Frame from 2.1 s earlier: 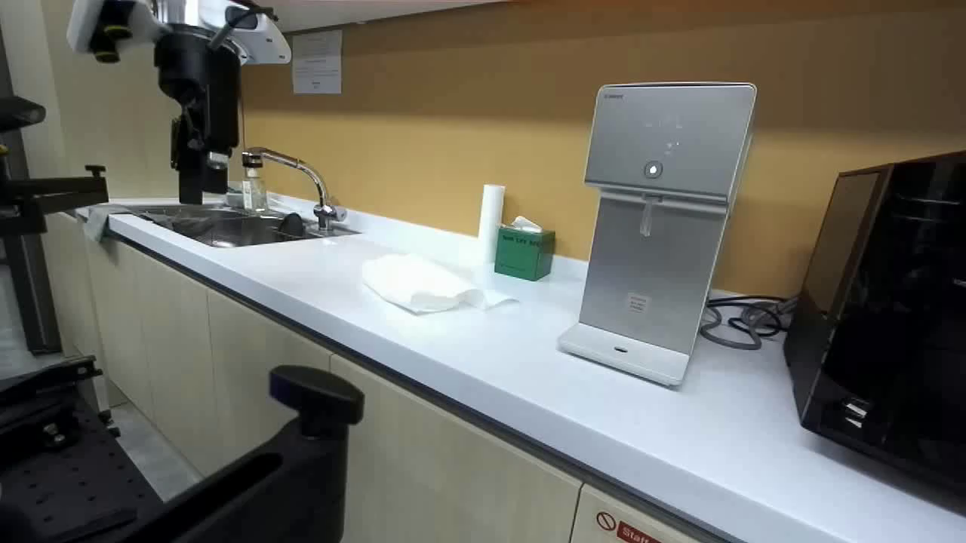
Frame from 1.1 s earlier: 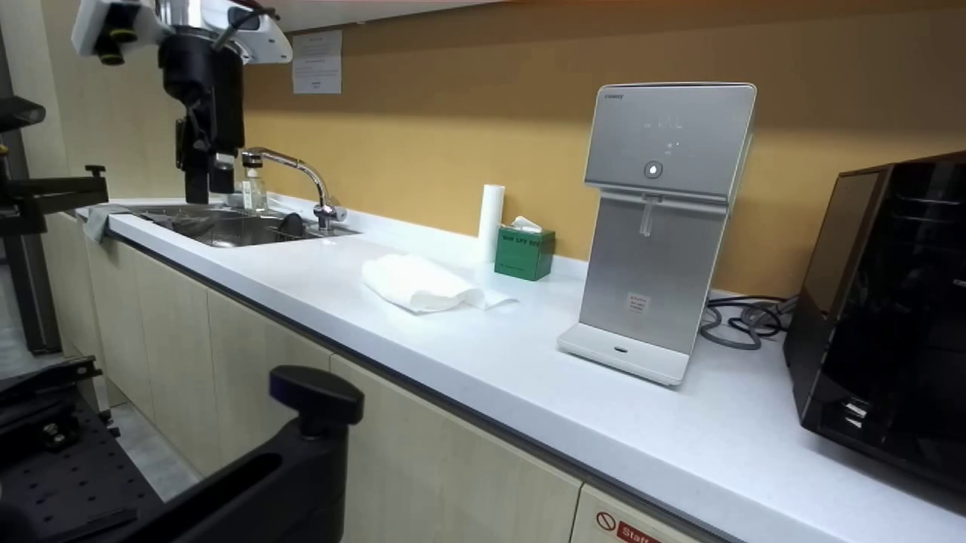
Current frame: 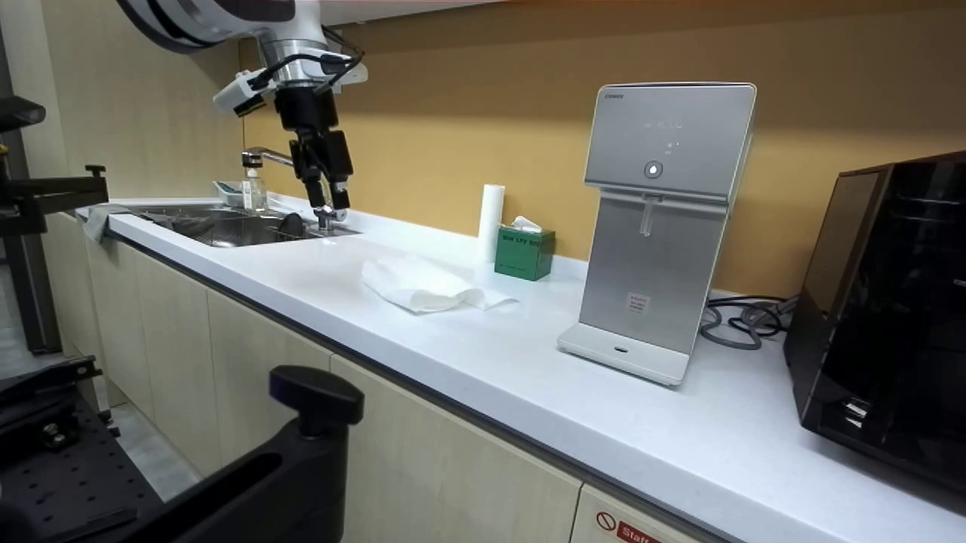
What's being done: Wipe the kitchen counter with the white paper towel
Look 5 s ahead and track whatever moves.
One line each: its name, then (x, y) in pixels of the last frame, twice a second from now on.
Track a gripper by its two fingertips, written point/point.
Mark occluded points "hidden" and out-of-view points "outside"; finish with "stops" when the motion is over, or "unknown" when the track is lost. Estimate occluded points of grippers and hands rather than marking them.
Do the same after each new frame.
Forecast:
white paper towel: (426, 284) (426, 284) (426, 284) (424, 284) (423, 285) (421, 287) (420, 287) (429, 289) (448, 303) (457, 326) (407, 319)
gripper: (343, 207)/(320, 206) (365, 221)/(346, 217) (397, 253)/(379, 244) (415, 276)/(397, 265) (419, 287)/(401, 276) (405, 295)/(389, 282) (401, 297)/(391, 288) (402, 294)/(400, 292) (434, 309)/(433, 308) (438, 330)/(437, 330) (370, 320)/(369, 319)

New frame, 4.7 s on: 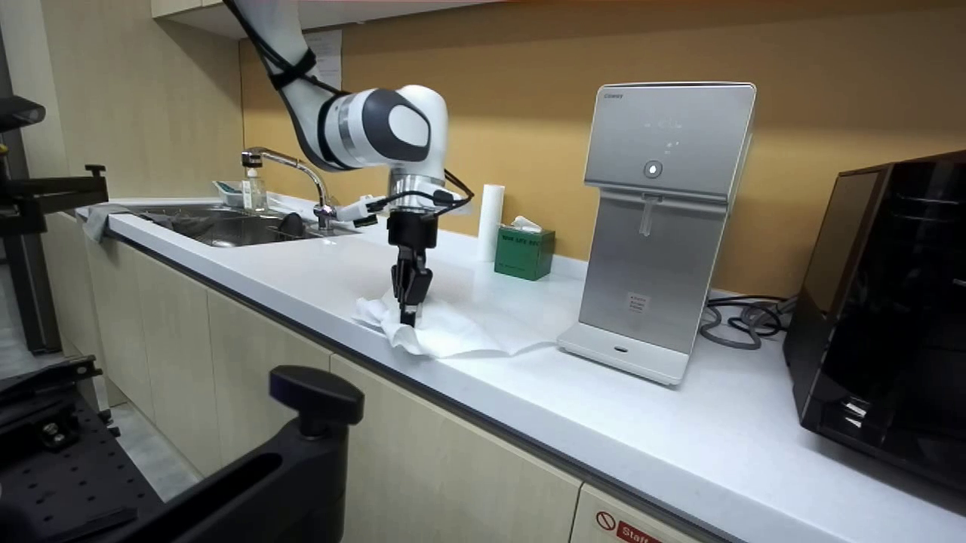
white paper towel: (436, 327) (384, 311) (370, 294) (387, 280) (418, 270) (462, 273) (483, 282) (431, 291) (377, 299) (399, 313) (435, 308)
gripper: (408, 328)/(407, 328) (349, 315)/(348, 315) (344, 302)/(343, 301) (365, 288)/(364, 288) (397, 276)/(396, 276) (440, 277)/(439, 277) (460, 289)/(460, 289) (402, 296)/(401, 295) (347, 305)/(346, 304) (364, 319)/(363, 318) (405, 315)/(404, 314)

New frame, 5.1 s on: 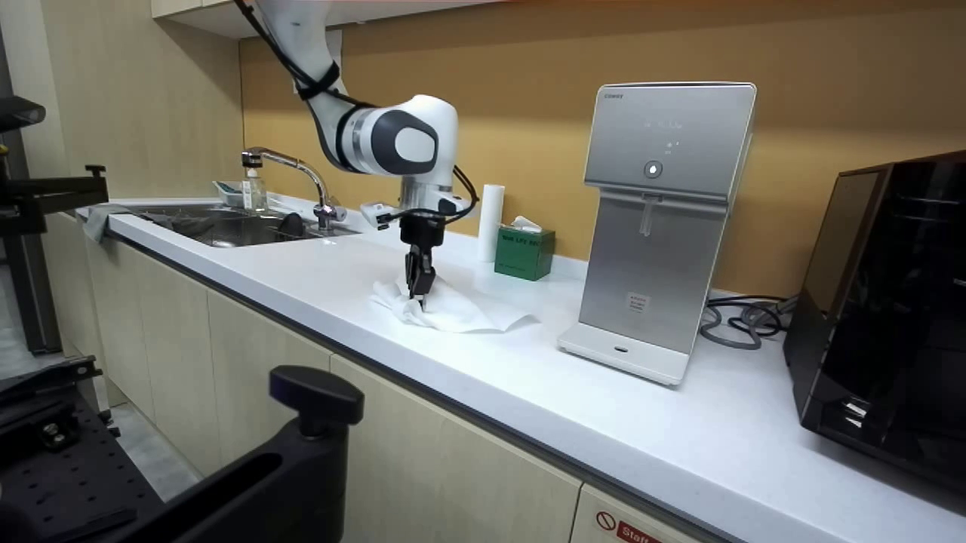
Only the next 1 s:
gripper: (415, 312)/(415, 311) (424, 300)/(423, 299) (443, 263)/(433, 257)

